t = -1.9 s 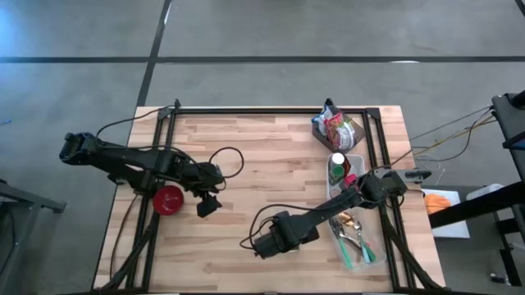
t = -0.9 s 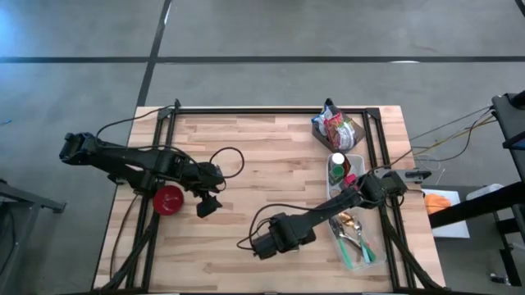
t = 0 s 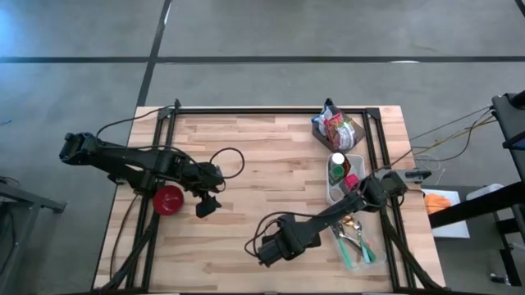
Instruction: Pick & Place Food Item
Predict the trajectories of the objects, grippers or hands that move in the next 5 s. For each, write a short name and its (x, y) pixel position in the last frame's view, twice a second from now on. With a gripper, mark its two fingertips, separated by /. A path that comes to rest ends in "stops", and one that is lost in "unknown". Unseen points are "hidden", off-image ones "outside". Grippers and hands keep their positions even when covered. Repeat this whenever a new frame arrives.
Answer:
dark green box: hidden hidden hidden (268, 235) (264, 205) (257, 193) (250, 193) (248, 194) (244, 202) (236, 213) (229, 220)
robot's left gripper: (219, 192)/(220, 206) (219, 192)/(220, 206) (218, 192)/(220, 206) (223, 197)/(224, 211) (246, 191)/(248, 202) (246, 184)/(248, 195) (247, 182)/(250, 193) (247, 186)/(249, 192) (246, 193)/(247, 198) (230, 210)/(229, 217) (227, 218)/(225, 224)
robot's right gripper: (280, 243)/(301, 240) (279, 242)/(299, 240) (278, 243)/(291, 241) (260, 240)/(272, 233) (255, 208)/(268, 200) (246, 195)/(259, 187) (243, 192)/(256, 185) (239, 195)/(252, 186) (235, 199)/(251, 186) (234, 228)/(248, 206) (232, 228)/(244, 210)

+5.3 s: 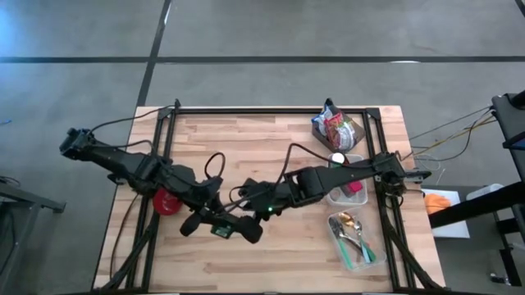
dark green box: (225, 225) (225, 225) (225, 225) (226, 225) hidden hidden hidden hidden (357, 161) hidden hidden
robot's left gripper: (229, 218)/(227, 225) (232, 214)/(229, 220) (232, 214)/(230, 220) (233, 214)/(229, 222) (234, 202)/(227, 219) (223, 191)/(217, 207) (221, 184)/(214, 202) (222, 176)/(218, 194) (224, 159)/(225, 174) stops
robot's right gripper: (232, 228)/(243, 209) (229, 226)/(238, 207) (231, 219)/(235, 211) (229, 219)/(232, 214) (230, 215)/(233, 210) (264, 199)/(269, 194) (302, 188)/(308, 184) (336, 181)/(343, 179) (357, 157)/(364, 157) (364, 156)/(370, 155) (355, 162)/(362, 161)

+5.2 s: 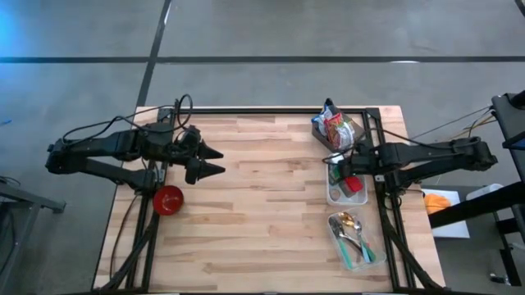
robot's left gripper: (224, 156)/(225, 170) (223, 156)/(225, 169) (223, 156)/(225, 169) (219, 159)/(221, 174) (210, 145)/(213, 164) (208, 159)/(207, 174) (206, 154)/(207, 169) (209, 158)/(208, 174) (211, 162)/(210, 179) (210, 163)/(209, 182) (212, 165)/(211, 184)
robot's right gripper: (353, 164)/(359, 163) (350, 167)/(356, 165) (348, 169)/(359, 166) (343, 165)/(358, 160) (339, 156)/(353, 146) (342, 168)/(348, 152) (356, 178)/(350, 158) (346, 179)/(342, 160) (341, 186)/(338, 168) (336, 191)/(333, 172) (336, 191)/(333, 172)

